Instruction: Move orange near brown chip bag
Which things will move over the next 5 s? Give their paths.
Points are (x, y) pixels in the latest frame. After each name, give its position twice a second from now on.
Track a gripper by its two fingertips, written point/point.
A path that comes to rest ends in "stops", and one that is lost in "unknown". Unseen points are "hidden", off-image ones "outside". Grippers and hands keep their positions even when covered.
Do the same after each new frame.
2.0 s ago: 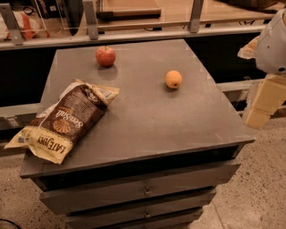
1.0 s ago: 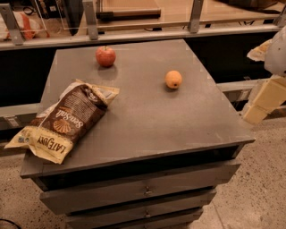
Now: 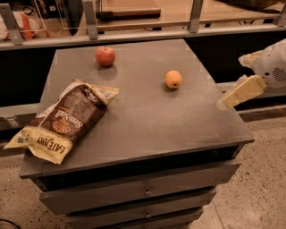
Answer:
orange: (173, 79) (173, 79) (173, 79) (173, 79) (173, 79) (173, 79) (173, 79) (173, 79) (173, 77) (161, 75) (145, 77)
robot gripper: (220, 106)/(240, 59) (219, 106)/(238, 60) (211, 104)/(227, 60) (201, 101)/(215, 60) (190, 98)/(204, 59) (180, 96)/(195, 59) (172, 94)/(186, 59) (167, 89)/(175, 67) (164, 84)/(170, 69) (152, 82)/(158, 67) (136, 84)/(142, 69)

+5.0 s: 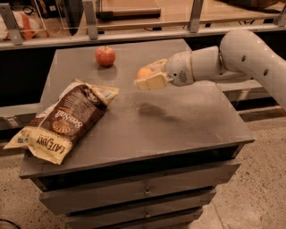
orange: (145, 77) (139, 81) (132, 85) (124, 90) (116, 95) (111, 100) (109, 103) (108, 106) (106, 109) (106, 111) (105, 116)
brown chip bag: (65, 121) (65, 121) (65, 121) (61, 121) (55, 123) (52, 123) (51, 123) (49, 123) stops
robot gripper: (136, 84)/(142, 69) (129, 88)/(135, 73) (122, 92)/(129, 77) (114, 97)/(120, 81) (106, 103)/(113, 87) (101, 107)/(108, 91) (99, 110)/(107, 94) (98, 113)/(105, 97) (96, 116)/(104, 100) (95, 119)/(103, 101) (94, 131)/(107, 96)

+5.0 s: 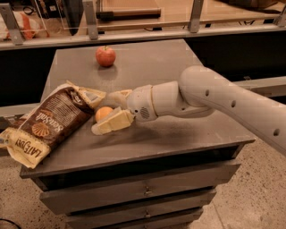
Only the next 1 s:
robot gripper: (94, 131)/(107, 96) (97, 136)/(116, 91) (97, 136)/(116, 90)

